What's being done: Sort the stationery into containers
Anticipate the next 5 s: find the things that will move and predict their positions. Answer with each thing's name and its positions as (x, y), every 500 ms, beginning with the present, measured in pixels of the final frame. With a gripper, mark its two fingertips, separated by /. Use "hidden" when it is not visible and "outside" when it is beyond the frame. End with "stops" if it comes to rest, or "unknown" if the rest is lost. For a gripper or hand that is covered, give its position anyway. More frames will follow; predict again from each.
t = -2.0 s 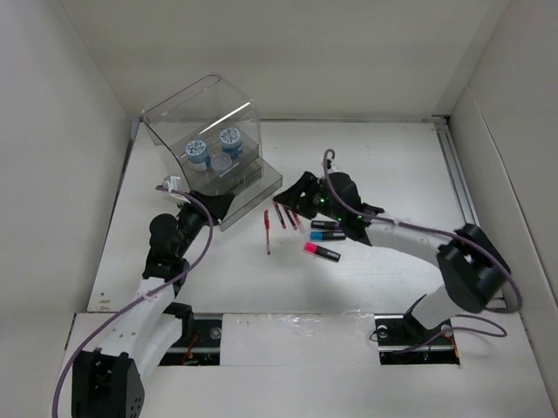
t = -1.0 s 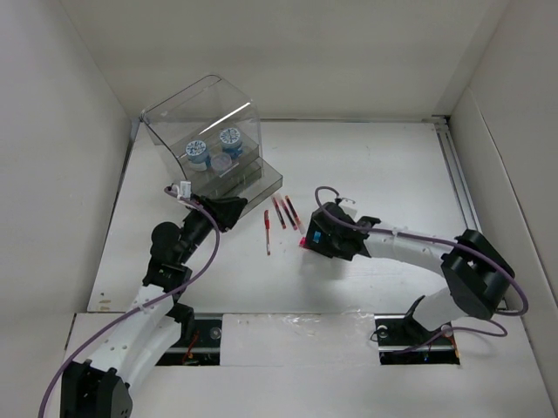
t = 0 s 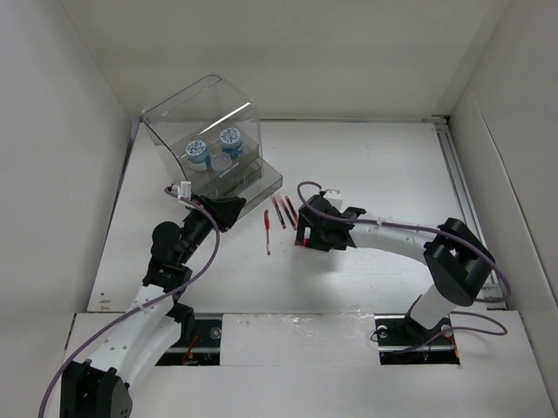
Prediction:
pink highlighter: (312, 245) (311, 245) (311, 245) (310, 245) hidden hidden (240, 184) (239, 188) stops
left gripper: (245, 198)/(248, 202) (245, 198)/(248, 202) (245, 198)/(248, 202) (244, 198)/(246, 202) (241, 199)/(244, 203) (233, 199)/(238, 203) (219, 199)/(230, 203) stops
right gripper: (296, 243)/(309, 247) (295, 248)/(309, 252) (294, 252)/(310, 257) (294, 255)/(310, 259) (295, 253)/(308, 257) (277, 236)/(287, 239) (234, 195)/(244, 200) (234, 185)/(248, 196) (314, 196)/(325, 206) (340, 208)/(347, 214) (345, 218)/(348, 221)

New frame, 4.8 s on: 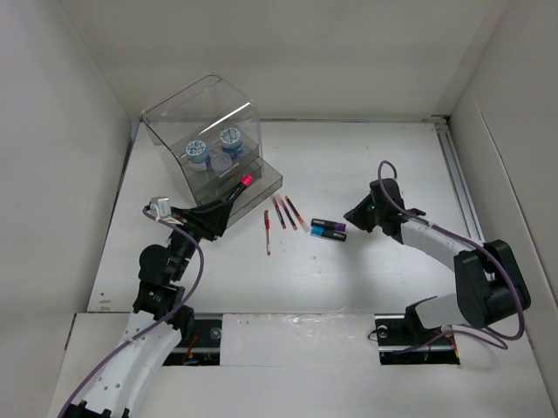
blue highlighter: (329, 234) (329, 234) (327, 237) (320, 243) (319, 242) (317, 242) (315, 241) (313, 240) stops
right gripper: (344, 215)/(346, 219) (349, 223)/(351, 226) (337, 238)/(339, 242) (326, 249)/(332, 257) (305, 234)/(324, 245) (304, 237)/(321, 246) (302, 240)/(318, 247) (300, 242)/(314, 248) (299, 245)/(311, 249) (298, 247)/(308, 250) (300, 243)/(310, 250)

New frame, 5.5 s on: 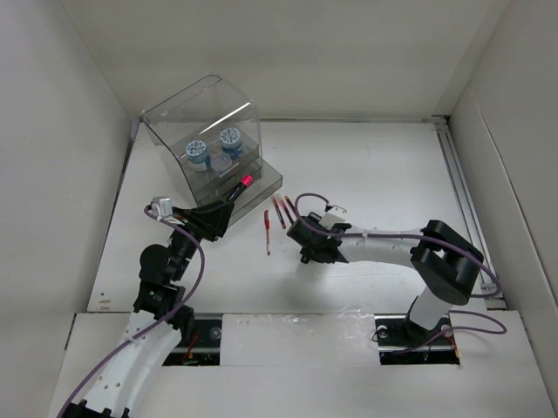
blue highlighter: hidden (268, 214) (243, 206) (217, 209) (212, 209) stops
purple highlighter: hidden hidden hidden (323, 223) (323, 223) (323, 223) (325, 223) (325, 222) (315, 218) (285, 218) (262, 218)
red capped ballpoint pen: (267, 232) (267, 232) (267, 232) (267, 232) (267, 232) (267, 232) (267, 232) (267, 232) (265, 232) (258, 235) (252, 237)
right gripper: (302, 259)/(307, 262) (274, 237)/(282, 239) (259, 210)/(268, 216) (276, 193)/(286, 203) (302, 198)/(316, 208) (312, 211)/(330, 220) (315, 221)/(332, 228) (316, 224)/(329, 230) (309, 216)/(318, 222) (281, 201)/(287, 206) (261, 198)/(266, 201)

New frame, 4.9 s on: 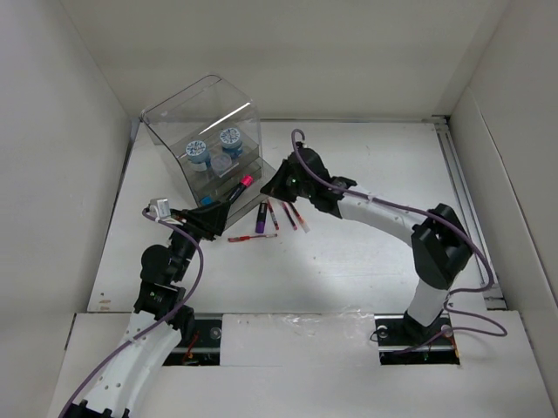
purple highlighter: (262, 218) (262, 218) (262, 218) hidden (266, 196) (248, 195) (220, 195) (215, 197) (210, 194) hidden hidden
clear upper drawer: (241, 192) (241, 192) (241, 192) (241, 192) (241, 192) (241, 192) (241, 192) (241, 192) (235, 187) (228, 179) (223, 174)
left gripper: (220, 201)/(230, 203) (219, 201)/(230, 203) (219, 201)/(229, 203) (219, 201)/(229, 203) (219, 201)/(229, 203) (218, 201)/(229, 203) (217, 202)/(225, 203) (215, 203)/(219, 205) stops
right gripper: (260, 190)/(263, 193) (253, 217)/(266, 220) (251, 224)/(266, 230) (257, 230)/(268, 237) (261, 219)/(270, 224) (251, 202)/(261, 208) (243, 197)/(252, 204) (253, 207)/(256, 210) (246, 200)/(249, 203) (238, 193)/(240, 197) (229, 187)/(231, 190)

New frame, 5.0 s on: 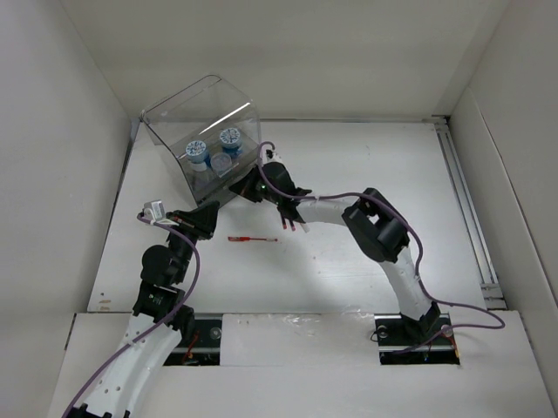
clear lower drawer: (224, 179) (223, 178) (223, 178) (223, 178) (223, 178) (223, 178) (230, 187) (242, 202) stops
right gripper: (228, 186)/(231, 190) (225, 184)/(228, 187) (234, 190)/(238, 194) (235, 180)/(240, 186) (235, 182)/(239, 188) (233, 183)/(235, 186) (242, 195)/(244, 198) (256, 213)/(259, 217) (258, 214)/(269, 222) (255, 227)/(269, 232) (255, 240)/(264, 244)

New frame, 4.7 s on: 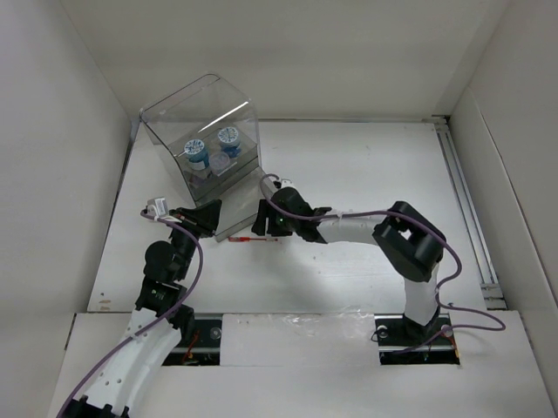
red capped ballpoint pen: (252, 239) (251, 242) (250, 248) (253, 253) (259, 256) (252, 215) (244, 190) (236, 206) stops
orange and black pen: hidden (301, 212) (301, 212) (301, 212) (301, 212) (301, 212) (301, 212) (301, 212) (301, 212) hidden (253, 185)
right gripper: (254, 232)/(269, 235) (255, 243)/(263, 248) (255, 257)/(259, 262) (258, 268)/(262, 273) (266, 275)/(270, 281) (254, 231)/(258, 237) (258, 195)/(263, 200) (305, 198)/(313, 205) (298, 219)/(308, 225) (297, 219)/(303, 223) (260, 199)/(266, 203)

